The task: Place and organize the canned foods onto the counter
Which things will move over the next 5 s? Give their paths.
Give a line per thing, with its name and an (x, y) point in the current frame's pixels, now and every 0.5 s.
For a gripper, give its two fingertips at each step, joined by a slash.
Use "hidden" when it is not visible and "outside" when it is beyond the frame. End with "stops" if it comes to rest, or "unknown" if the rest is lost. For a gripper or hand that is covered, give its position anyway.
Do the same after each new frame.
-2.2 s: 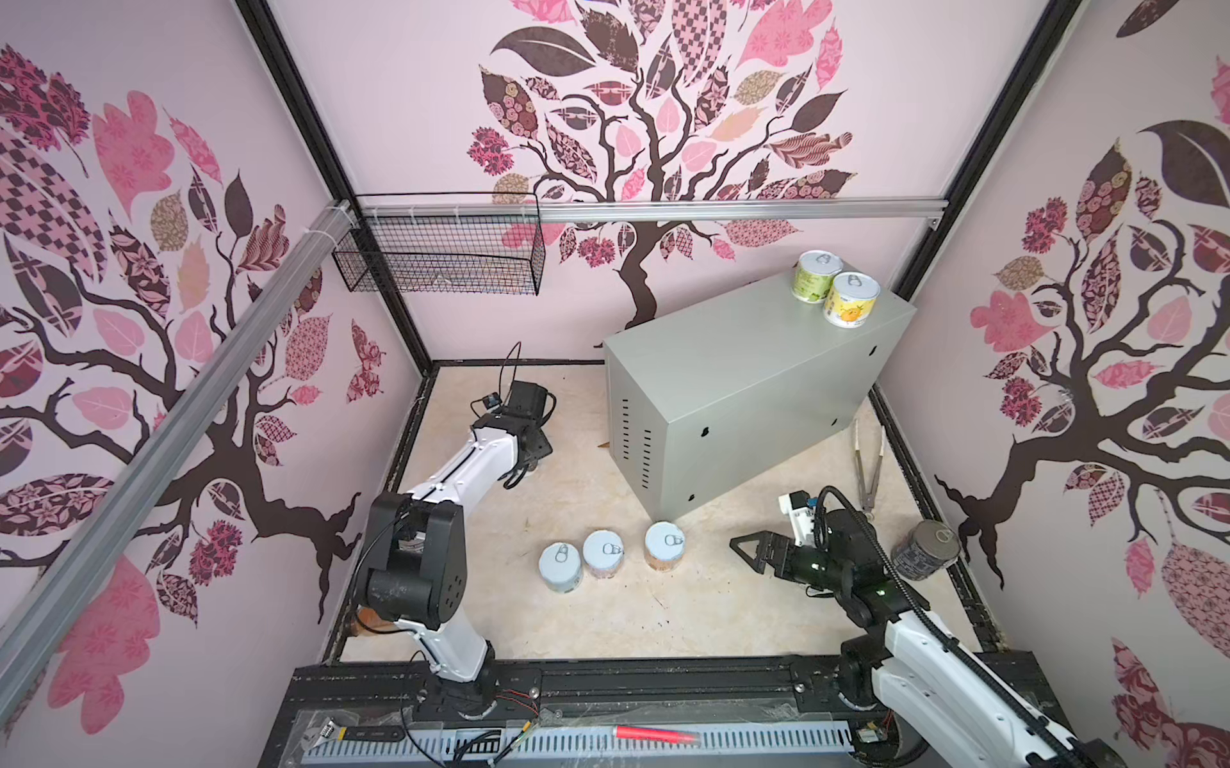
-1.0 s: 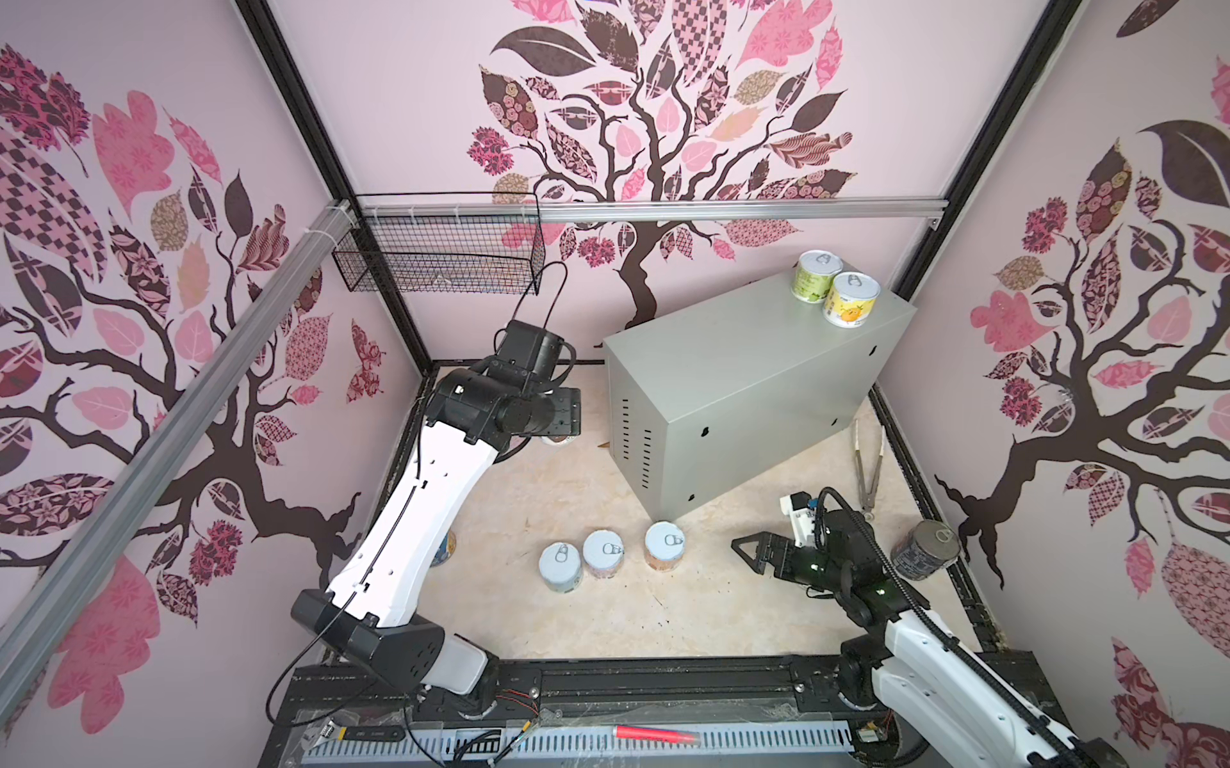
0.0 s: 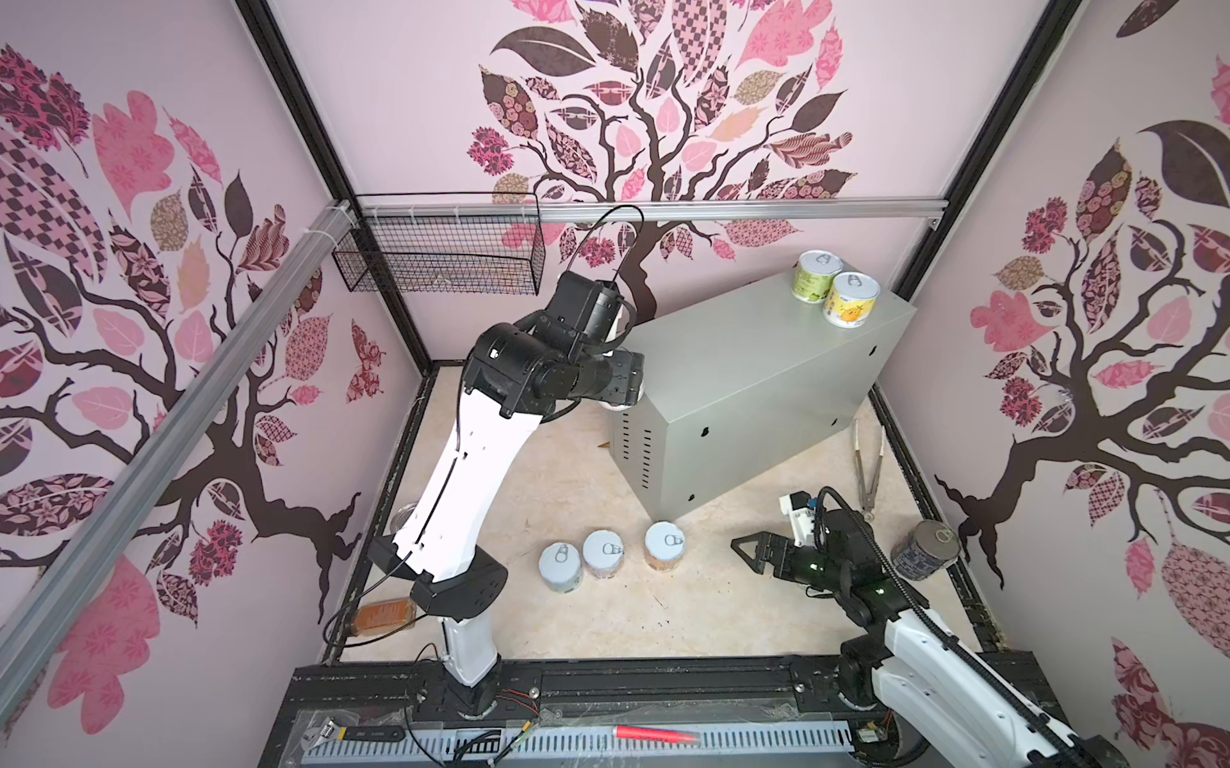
light blue can with brown picture: (617, 388) (650, 382) (662, 378) (667, 378) (667, 375) (667, 373) (670, 367) (691, 349) (717, 325) (737, 309) (750, 305)
robot's left gripper: (589, 368)/(633, 375) (620, 362)/(663, 371) (632, 360)/(675, 370) (646, 358)/(697, 372) (649, 341)/(704, 358) (614, 359)/(668, 380) (636, 366)/(682, 384) (665, 360)/(699, 373) (694, 332)/(725, 345) (713, 310)/(740, 323) (733, 298)/(756, 312)

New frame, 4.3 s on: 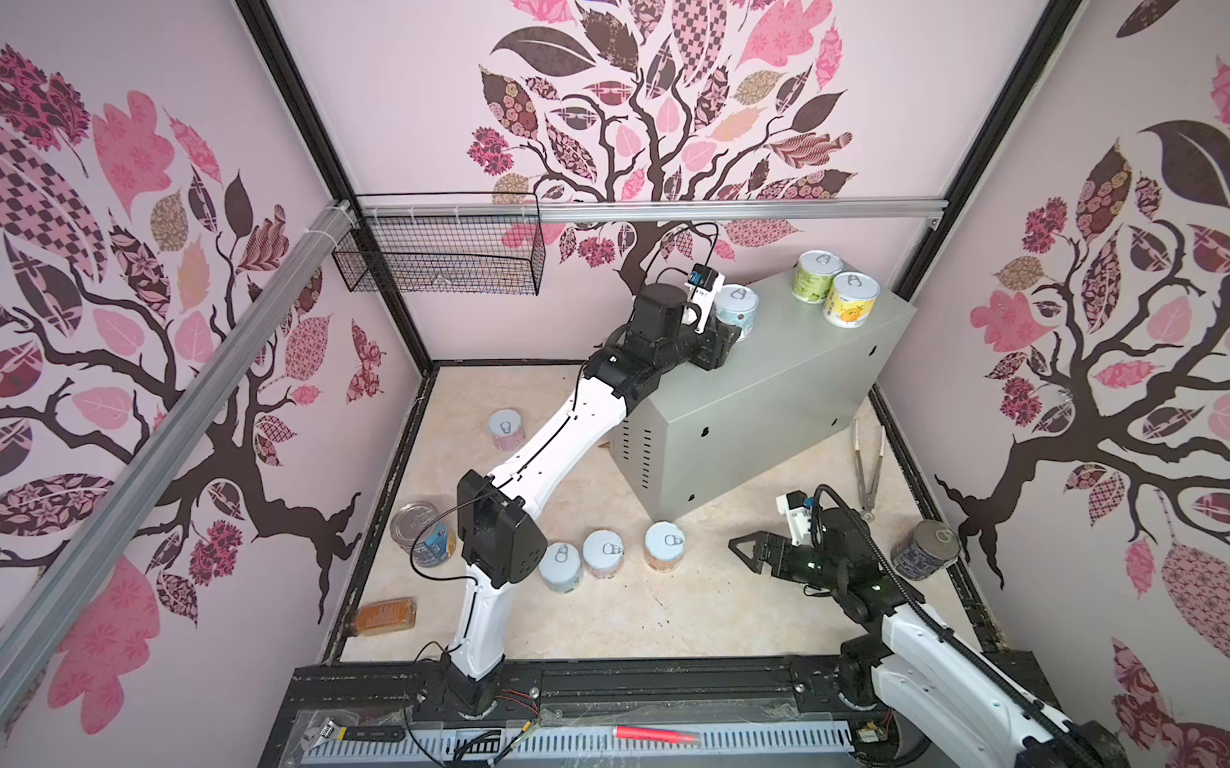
light blue can with brown picture: (732, 311) (745, 307) (757, 303) (767, 300) stops
robot's left gripper: (706, 316)/(734, 328) (727, 301)/(751, 315) (743, 298)/(766, 313) (734, 294)/(769, 315) (706, 290)/(756, 317) (586, 376)/(644, 387) (525, 467)/(581, 472) (512, 491)/(569, 496) (505, 492)/(562, 500) stops
robot's right gripper: (730, 544)/(757, 552) (728, 545)/(756, 552) (728, 544)/(755, 552) (732, 543)/(760, 551) (737, 530)/(767, 536) (688, 570)/(726, 557) (661, 579)/(703, 561) (640, 564)/(683, 547) (639, 559)/(680, 543) (644, 554)/(676, 541) (654, 554)/(687, 541)

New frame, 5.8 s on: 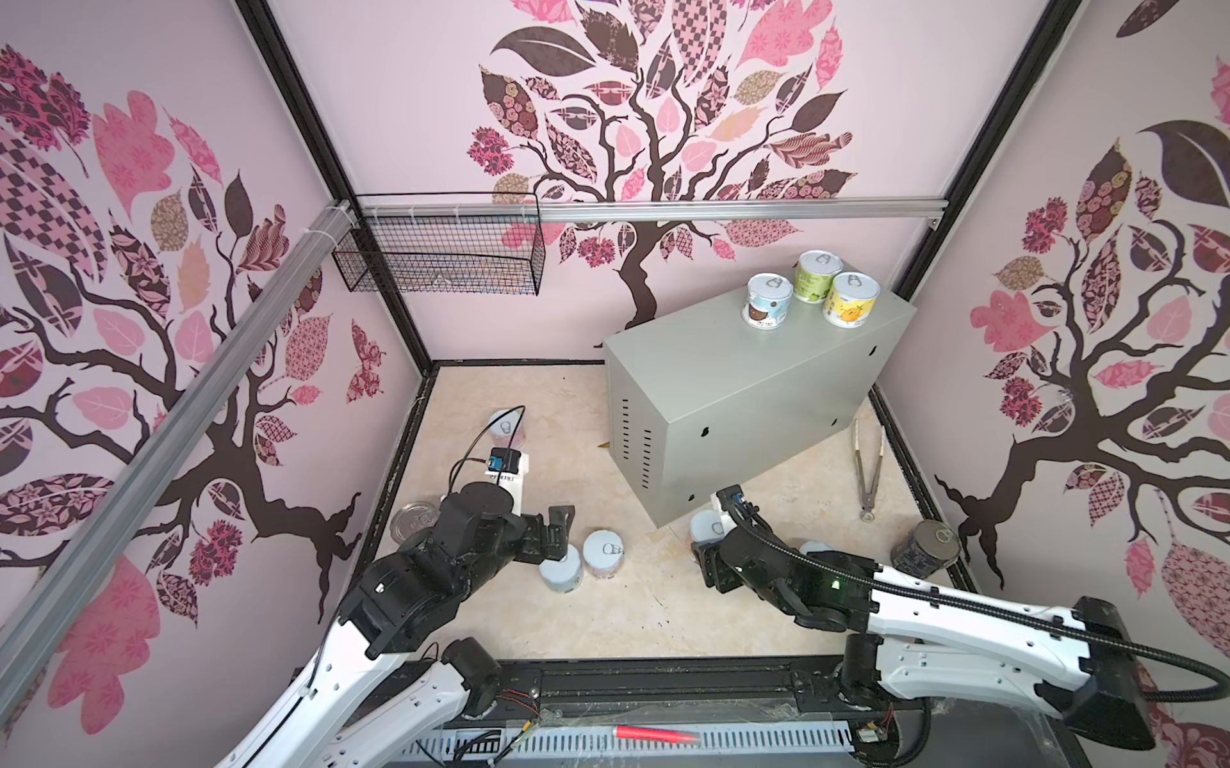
orange-label can: (709, 532) (728, 497) (767, 442) (800, 384) (807, 334) (813, 323) (816, 321) stops
robot's left gripper: (520, 503)/(574, 511) (530, 495)/(584, 503) (531, 489)/(585, 498) (529, 490)/(582, 501) (533, 493)/(585, 506) (538, 499)/(589, 514) stops
robot's right gripper: (693, 547)/(727, 533) (708, 507)/(746, 493) (747, 452)/(790, 438) (784, 389)/(830, 385) (785, 333)/(830, 334) (797, 322)/(840, 325) (798, 315)/(841, 319) (801, 311)/(843, 315) (800, 307)/(847, 313) (794, 302)/(852, 308) (822, 294)/(859, 298)

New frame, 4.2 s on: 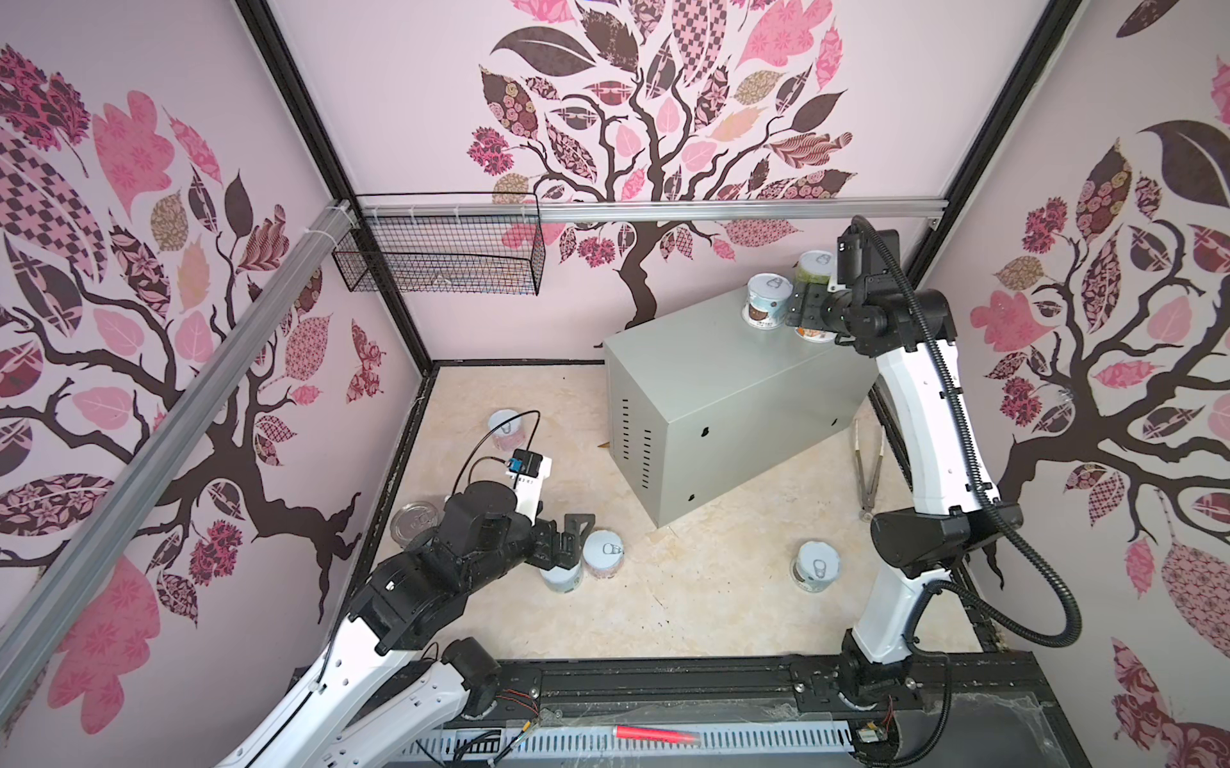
robot's left gripper: (545, 504)/(594, 520) (543, 504)/(593, 519) (540, 503)/(591, 517) (538, 503)/(589, 518) (538, 505)/(589, 519) (538, 505)/(589, 519) (539, 505)/(589, 520) (540, 506)/(591, 521) (539, 505)/(590, 520) (535, 511)/(586, 524) (522, 524)/(575, 531)
robot's right gripper: (796, 302)/(850, 308) (807, 301)/(866, 308) (782, 309)/(809, 310) (713, 322)/(735, 322) (695, 304)/(716, 302) (710, 308)/(731, 306) (724, 302)/(746, 301) (729, 298)/(752, 298) (721, 298)/(749, 298) (707, 303)/(745, 301) (712, 291)/(758, 287)

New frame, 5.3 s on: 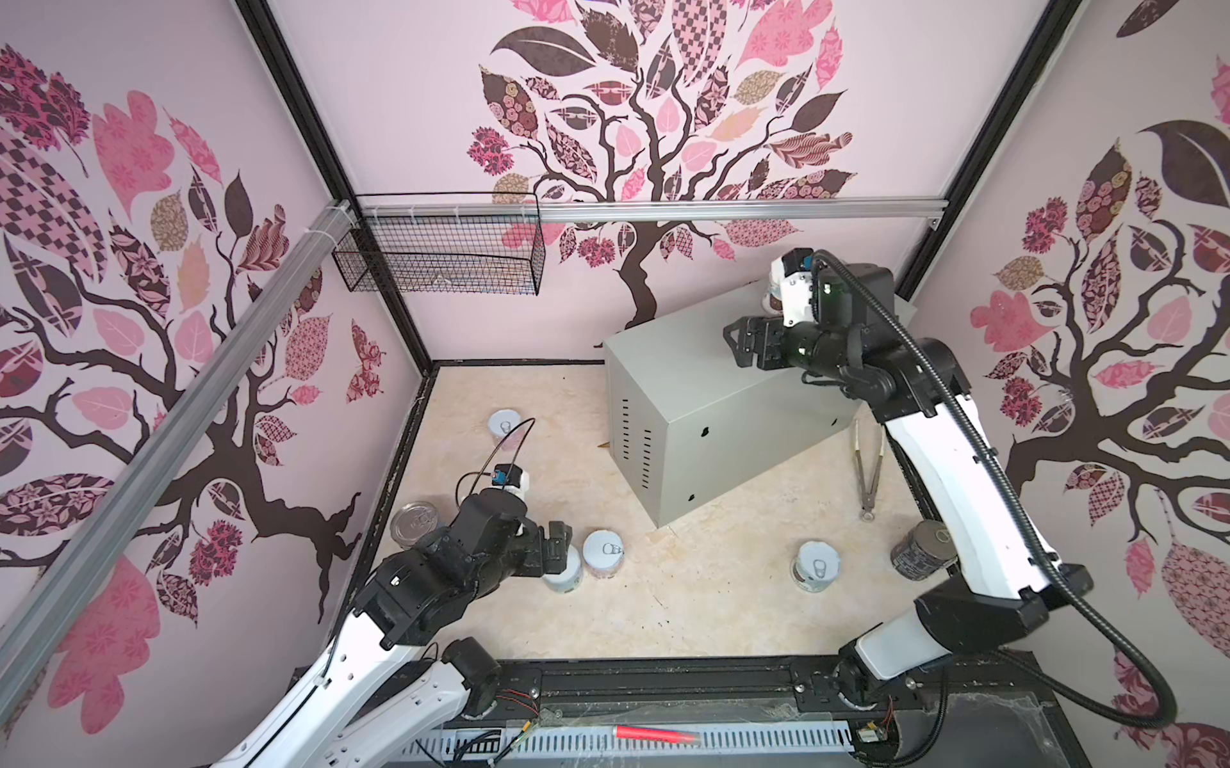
robot's left gripper: (516, 531)/(571, 533) (520, 545)/(573, 539) (527, 562)/(578, 553) (533, 569)/(583, 557) (536, 571)/(580, 560) (538, 573)/(577, 562) (533, 577)/(570, 567) (527, 551)/(568, 545) (516, 516)/(561, 517) (524, 465)/(572, 473) (557, 417)/(603, 429)
robot's right gripper: (725, 331)/(772, 327) (754, 421)/(798, 416) (761, 483)/(799, 476) (751, 524)/(782, 517) (740, 544)/(766, 543) (714, 558)/(742, 555) (709, 561)/(737, 557) (708, 558)/(738, 555) (704, 539)/(735, 534) stops

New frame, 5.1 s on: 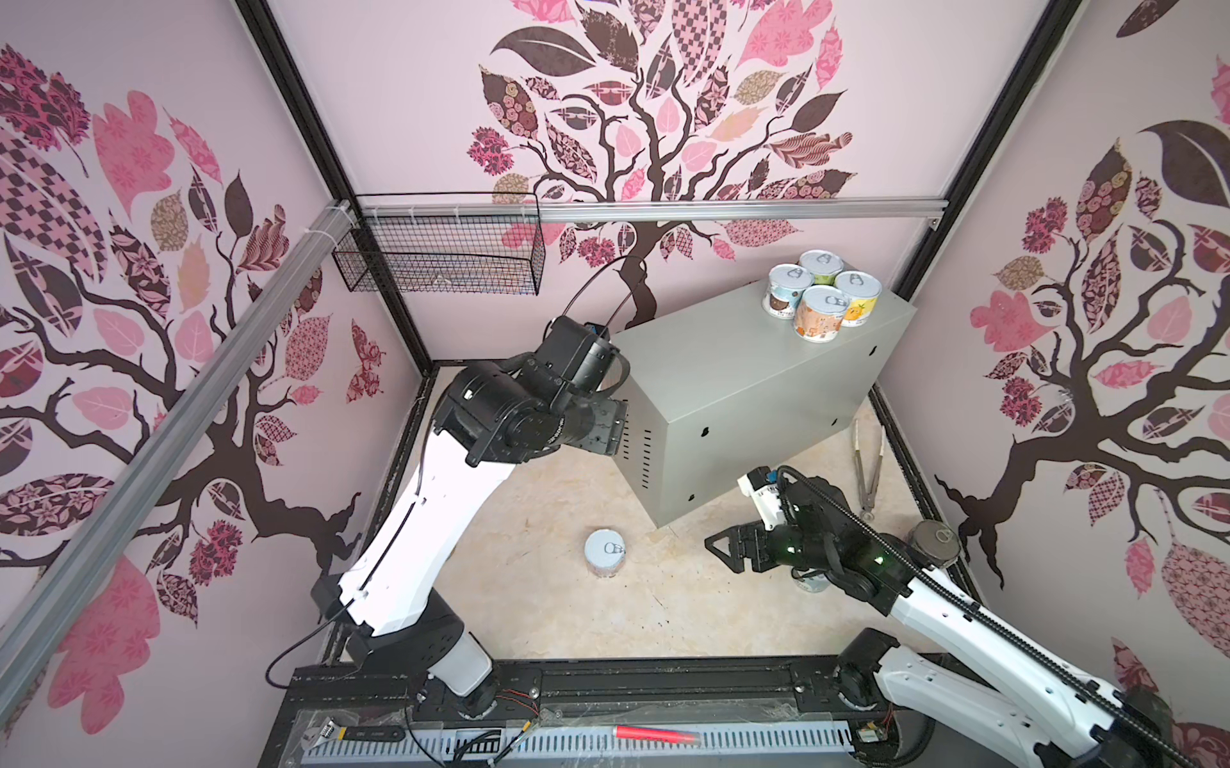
teal-label can: hidden hidden hidden (667, 381) (671, 375) (673, 373) (673, 372) (677, 369) (693, 355) (717, 335) (738, 318)
robot's left gripper: (569, 409)/(615, 422) (609, 383)/(652, 398) (638, 371)/(680, 384) (642, 366)/(684, 379) (647, 362)/(696, 376) (639, 351)/(694, 370) (624, 380)/(649, 392) (646, 388)/(661, 395) (670, 378)/(685, 384) (694, 354)/(708, 359) (714, 332)/(727, 337)

